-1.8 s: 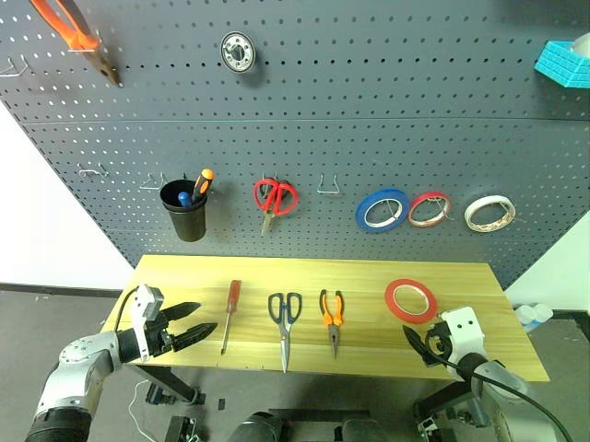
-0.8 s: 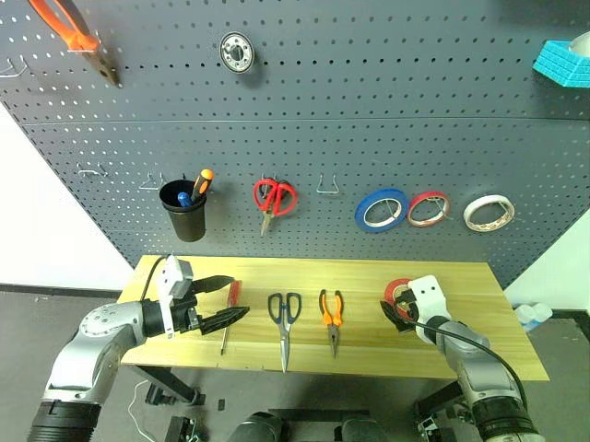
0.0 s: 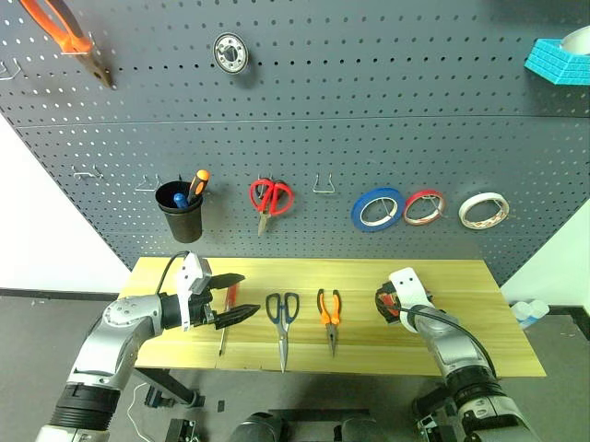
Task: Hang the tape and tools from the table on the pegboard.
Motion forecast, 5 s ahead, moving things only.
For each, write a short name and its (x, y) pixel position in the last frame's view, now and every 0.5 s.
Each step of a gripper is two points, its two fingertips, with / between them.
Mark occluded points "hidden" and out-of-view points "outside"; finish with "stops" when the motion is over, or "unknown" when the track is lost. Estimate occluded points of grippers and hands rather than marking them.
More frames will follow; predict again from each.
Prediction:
large red tape roll: (407, 301) (407, 301) (407, 301) (405, 301) (404, 300) (406, 301) (418, 305) (432, 308) (447, 282) (458, 251) (450, 236)
left gripper: (245, 277)/(261, 306) (248, 277)/(263, 307) (253, 272)/(267, 303) (256, 266)/(270, 300) (256, 262)/(270, 296) (256, 258)/(271, 293) (257, 257)/(273, 291) (259, 255)/(275, 289) stops
right gripper: (379, 301)/(404, 293) (375, 303)/(402, 295) (372, 305)/(401, 298) (374, 307)/(398, 300) (382, 307)/(394, 302) (387, 309)/(394, 304) (399, 314)/(406, 310) (414, 320)/(421, 315) (433, 300)/(440, 295) (447, 273)/(453, 269) (438, 257)/(448, 253)

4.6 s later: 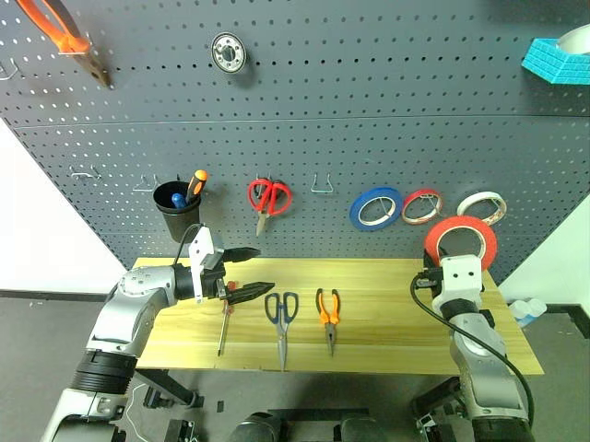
large red tape roll: (460, 245) (448, 234) (435, 223) (425, 217) (425, 217) (426, 217) (428, 216) (438, 212) (447, 205) (453, 198) (457, 194)
orange and black needle-nose pliers: (329, 320) (329, 320) (329, 320) (329, 320) (329, 320) (329, 320) (329, 320) (332, 316) (333, 309) (333, 304) (334, 301)
left gripper: (261, 251)/(276, 285) (261, 253)/(276, 286) (261, 254)/(276, 287) (261, 255)/(276, 288) (256, 269)/(271, 301) (251, 283)/(266, 314) (249, 299)/(265, 331) (249, 314)/(268, 349) (248, 322)/(268, 357) (247, 329)/(269, 365) (238, 329)/(262, 364)
right gripper: (450, 268)/(455, 263) (435, 254)/(446, 251) (420, 241)/(436, 238) (396, 227)/(437, 226) (377, 250)/(415, 244) (357, 273)/(393, 263) (338, 290)/(372, 279) (327, 299)/(359, 289) (322, 302)/(353, 294) stops

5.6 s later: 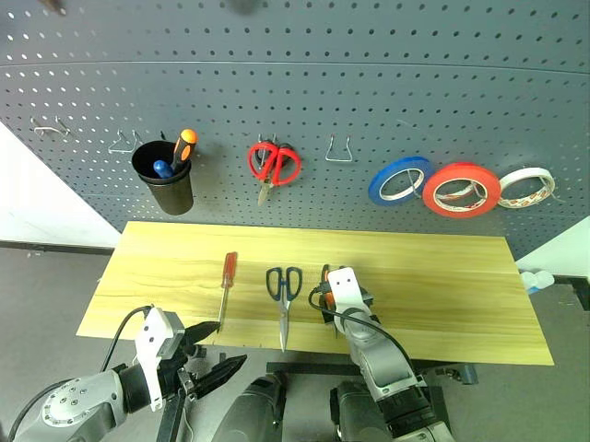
orange and black needle-nose pliers: (335, 298) (337, 296) (339, 294) (342, 292) (345, 291) (350, 293) (351, 292) (348, 290) (345, 289) (346, 286) (358, 285)
left gripper: (220, 324)/(247, 355) (221, 321)/(248, 353) (222, 318)/(248, 349) (221, 315)/(248, 346) (223, 313)/(250, 344) (224, 314)/(251, 344) (223, 317)/(249, 347) (223, 316)/(250, 346) (224, 309)/(251, 337) (228, 300)/(254, 328) (235, 291)/(258, 319)
right gripper: (325, 302)/(353, 296) (328, 301)/(355, 296) (330, 300)/(356, 296) (333, 297)/(358, 296) (337, 298)/(357, 298) (341, 301)/(361, 301) (340, 299)/(359, 299) (341, 298)/(355, 298) (339, 298)/(351, 298) (341, 294)/(353, 294) (353, 292)/(365, 291)

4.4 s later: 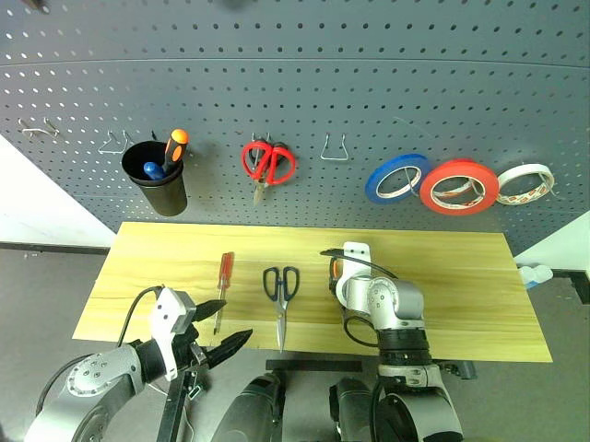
large red tape roll: (459, 187) (452, 192) (438, 198) (429, 204) (426, 206) (421, 206) (420, 207) (422, 207) (430, 206) stops
orange and black needle-nose pliers: (344, 286) (356, 285) (364, 278) (353, 255) (355, 192) (334, 149) (316, 124) (315, 121) (318, 128) (321, 131) (325, 128)
left gripper: (227, 302)/(254, 330) (233, 293)/(257, 320) (237, 282)/(259, 309) (240, 275)/(261, 303) (242, 274)/(262, 301) (247, 272)/(266, 300) (244, 260)/(268, 287) (233, 240)/(263, 263) (226, 235)/(258, 257) (225, 231)/(257, 254) (213, 220)/(247, 239)
right gripper: (338, 295)/(350, 295) (351, 293)/(363, 292) (358, 284)/(371, 283) (345, 260)/(360, 259) (342, 198)/(363, 197) (321, 154)/(343, 155) (303, 130)/(324, 131) (303, 126)/(323, 128) (306, 134)/(325, 135) (310, 136)/(328, 137) (314, 135)/(333, 135)

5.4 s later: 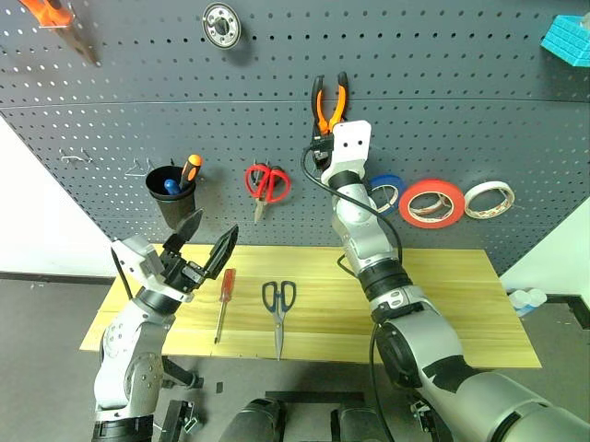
orange and black needle-nose pliers: (328, 126) (328, 127) (325, 121) (324, 117) (321, 122) (319, 126) (319, 132) (319, 137) (322, 153) (324, 163) (324, 164)
left gripper: (202, 209)/(237, 225) (196, 214)/(232, 229) stops
right gripper: (318, 134)/(336, 134) (318, 134)/(336, 134) (315, 129)/(334, 129) (313, 125)/(332, 125) (310, 130)/(330, 130) (308, 134)/(327, 134) (308, 140)/(327, 140) (308, 144)/(328, 144) (301, 141)/(337, 139) (297, 137)/(343, 133) (300, 136)/(345, 130)

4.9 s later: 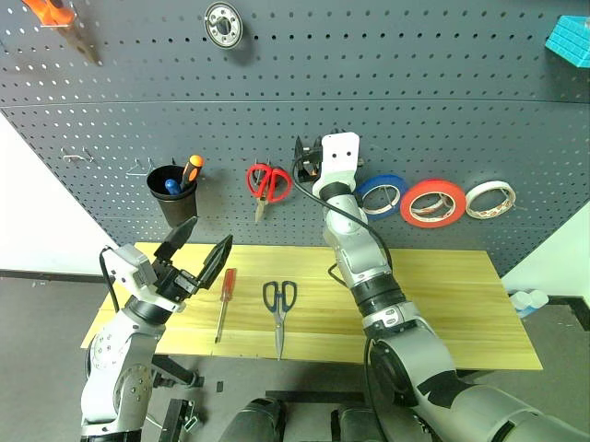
left gripper: (197, 216)/(232, 235) (199, 215)/(234, 233) (201, 220)/(235, 236) (203, 237)/(237, 249) (212, 265)/(245, 272) (231, 279)/(263, 284) (250, 292)/(281, 297) (259, 302)/(288, 307) (261, 308)/(288, 313) (263, 314)/(291, 317) (265, 318)/(294, 320)
right gripper: (298, 136)/(344, 130) (310, 136)/(357, 131) (329, 160)/(375, 156) (337, 214)/(378, 201) (329, 266)/(360, 239) (336, 280)/(363, 249) (344, 293)/(366, 258) (341, 298)/(364, 261) (333, 301)/(355, 263) stops

